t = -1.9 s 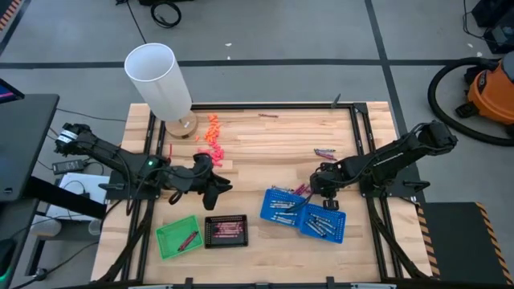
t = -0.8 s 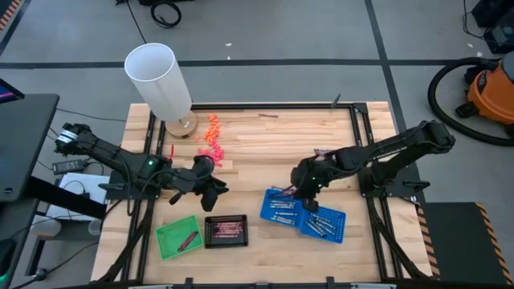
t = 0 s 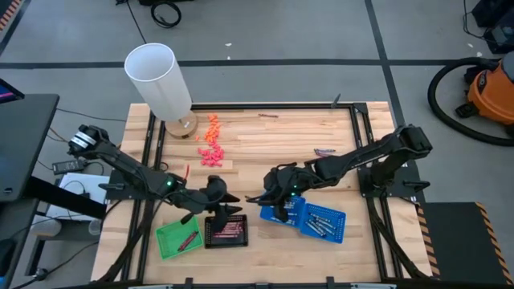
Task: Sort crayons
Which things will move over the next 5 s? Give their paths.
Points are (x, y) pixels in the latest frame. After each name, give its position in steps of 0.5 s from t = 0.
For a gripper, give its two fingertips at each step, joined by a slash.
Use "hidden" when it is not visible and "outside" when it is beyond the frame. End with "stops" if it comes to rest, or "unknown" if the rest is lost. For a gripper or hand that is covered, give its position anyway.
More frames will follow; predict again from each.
robot's left gripper: (240, 201)/(242, 209) (249, 194)/(251, 202) (250, 197)/(251, 199) (245, 202)/(245, 203) (207, 217)/(207, 218) (178, 234)/(179, 235) (172, 238)/(173, 239) (173, 240)/(176, 244) (173, 238)/(178, 244) (172, 238)/(176, 244) (169, 239)/(173, 245)
robot's right gripper: (259, 204)/(259, 202) (256, 203)/(256, 202) (256, 203)/(256, 202) (261, 205)/(261, 200) (274, 199)/(275, 192) (276, 185)/(278, 178) (277, 168)/(279, 161) (305, 178)/(303, 171) (310, 188)/(307, 182) (312, 188)/(310, 183) (314, 191)/(314, 189)

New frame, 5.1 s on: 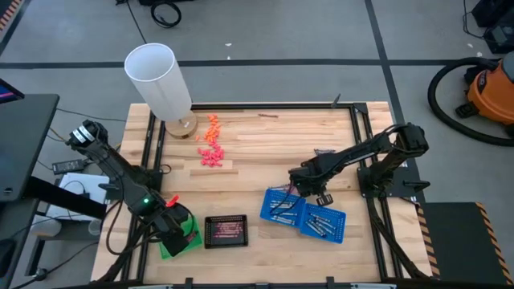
pink crayon: hidden (288, 188) (274, 188) (255, 189) (245, 189) (245, 189) hidden hidden hidden hidden hidden
robot's left gripper: (169, 239)/(173, 245) (189, 225)/(193, 231) (213, 209)/(216, 216) (236, 193)/(239, 200) (245, 180)/(247, 187) (247, 183)/(247, 184) (231, 195)/(231, 196) (186, 219)/(187, 220) (178, 230)/(178, 231) (179, 234)/(179, 236) (180, 232)/(183, 240)
robot's right gripper: (315, 191)/(314, 189) (302, 184)/(302, 182) (269, 194)/(269, 192) (251, 194)/(251, 192) (250, 193)/(250, 191) (250, 192)/(250, 189) (261, 193)/(261, 187) (272, 181)/(273, 174) (272, 177)/(273, 170) (284, 174)/(284, 168) (309, 160)/(311, 155)

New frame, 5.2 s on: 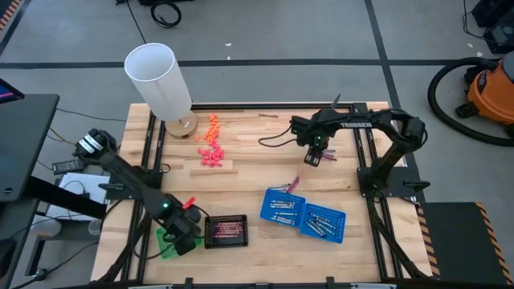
gray-wrapped crayon: (324, 150) (324, 150) (324, 150) (324, 150) (324, 150) hidden hidden hidden (316, 219) (317, 226) (316, 227)
robot's left gripper: (179, 233)/(183, 241) (186, 227)/(189, 234) (189, 230)/(192, 237) (189, 230)/(192, 237) (190, 231)/(193, 238) (200, 214)/(203, 220) (207, 200)/(210, 206) (205, 198)/(208, 204) stops
robot's right gripper: (316, 155)/(318, 150) (325, 151)/(327, 146) (325, 147)/(327, 142) (331, 155)/(333, 150) (331, 153)/(331, 153) (321, 149)/(322, 148) (310, 178)/(310, 177) (311, 195)/(311, 194) (327, 224)/(327, 223) (330, 224)/(331, 218) (319, 201)/(319, 195)

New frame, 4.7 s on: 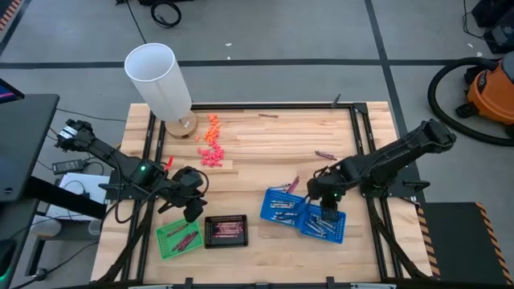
pink crayon: (293, 185) (293, 185) (293, 185) hidden hidden hidden (288, 187) (285, 185) (267, 185) (243, 175) (233, 171)
robot's left gripper: (204, 196)/(207, 203) (205, 196)/(208, 203) (205, 196)/(208, 203) (205, 196)/(208, 202) (206, 195)/(209, 202) (206, 196)/(209, 202) (206, 194)/(209, 201) (207, 190)/(210, 197) (221, 185)/(223, 193) (239, 178)/(241, 185) (245, 169)/(247, 176)
robot's right gripper: (323, 211)/(323, 205) (311, 195)/(310, 188) (301, 191)/(299, 185) (297, 189)/(295, 185) (296, 191)/(294, 186) (297, 189)/(297, 188) (302, 188)/(301, 186) (301, 187)/(301, 185) (268, 187)/(268, 186) (234, 171)/(234, 169) (233, 170)/(232, 169)

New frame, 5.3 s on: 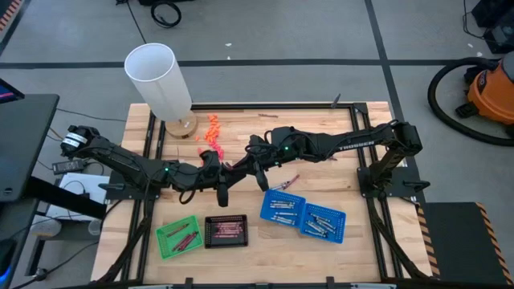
pink crayon: (232, 170) (220, 188) (208, 207) (193, 220) hidden hidden hidden hidden hidden (176, 233) (176, 233)
robot's left gripper: (245, 172)/(246, 174) (244, 176)/(244, 177) (213, 214)/(214, 216) (181, 237)/(181, 239) (176, 241)/(177, 242) (171, 245)/(171, 247) (169, 246)/(171, 251) (181, 243)/(183, 249) (185, 238)/(188, 244) stops
robot's right gripper: (233, 170)/(233, 169) (239, 174)/(238, 169) (258, 169)/(258, 163) (259, 169)/(259, 163) (258, 168)/(259, 163) (256, 168)/(257, 162) (268, 165)/(269, 159) (291, 153)/(292, 148) (318, 164)/(319, 160) (301, 181)/(298, 176) (298, 183)/(295, 178)

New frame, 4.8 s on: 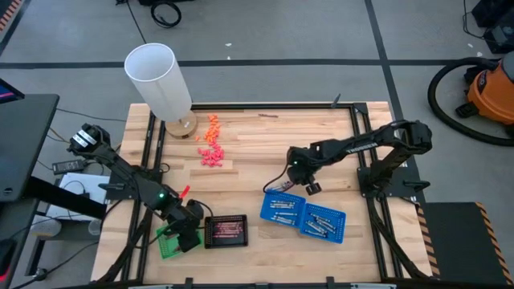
magenta crayon: (291, 182) (291, 183) (292, 184) (284, 181) (265, 175) (247, 174) (246, 176) (245, 177) (245, 177) (246, 177) (223, 194)
robot's left gripper: (187, 236)/(190, 242) (187, 237)/(190, 242) (187, 237)/(189, 243) (197, 230)/(199, 236) (222, 189)/(225, 195) (235, 172)/(238, 178) (239, 172)/(242, 179) (242, 173)/(244, 180) (243, 172)/(244, 176) (243, 173)/(244, 175) (230, 191)/(231, 192)
robot's right gripper: (297, 182)/(294, 177) (295, 182)/(293, 178) (299, 185)/(298, 182) (296, 180)/(296, 178) (274, 172)/(273, 171) (254, 178)/(253, 176) (253, 179)/(253, 178) (251, 178)/(251, 177) (251, 179)/(251, 177) (252, 180)/(251, 175) (262, 176)/(261, 167)

